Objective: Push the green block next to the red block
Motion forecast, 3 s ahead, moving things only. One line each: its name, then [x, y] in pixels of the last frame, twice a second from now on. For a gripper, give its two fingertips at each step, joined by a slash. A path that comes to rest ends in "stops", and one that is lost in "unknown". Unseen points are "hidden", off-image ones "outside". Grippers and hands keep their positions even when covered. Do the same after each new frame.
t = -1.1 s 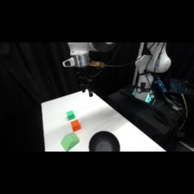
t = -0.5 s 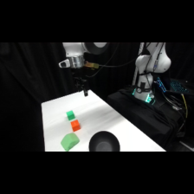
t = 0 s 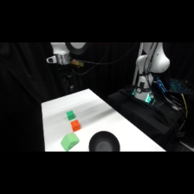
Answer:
small green cube: [71, 115] [71, 115] [71, 115] [71, 115] [71, 116] [71, 119] [72, 124]
black robot gripper: [69, 89]/[72, 92] [65, 92]/[66, 93] [65, 101]/[66, 102] [68, 106]/[69, 107] [70, 110]/[71, 111] [69, 114]/[70, 115] [70, 119]/[71, 120]

